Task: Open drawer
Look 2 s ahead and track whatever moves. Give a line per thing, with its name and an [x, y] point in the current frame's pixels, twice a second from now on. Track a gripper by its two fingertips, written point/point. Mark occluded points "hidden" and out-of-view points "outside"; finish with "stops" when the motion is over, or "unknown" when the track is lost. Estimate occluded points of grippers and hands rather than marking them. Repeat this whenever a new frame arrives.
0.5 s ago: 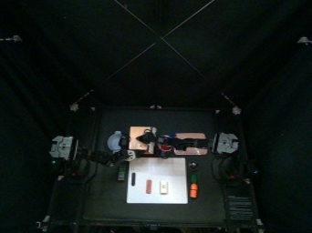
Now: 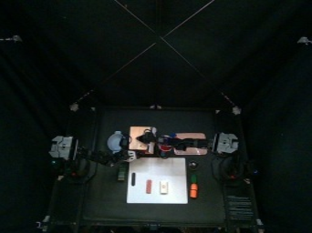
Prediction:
wooden drawer with red front: [141, 144] [141, 144] [141, 148] [141, 152] [141, 154]
robot's left gripper: [141, 152]/[145, 152] [141, 153]/[145, 153] [142, 160]/[146, 160] [141, 165]/[145, 165] [141, 168]/[145, 168]

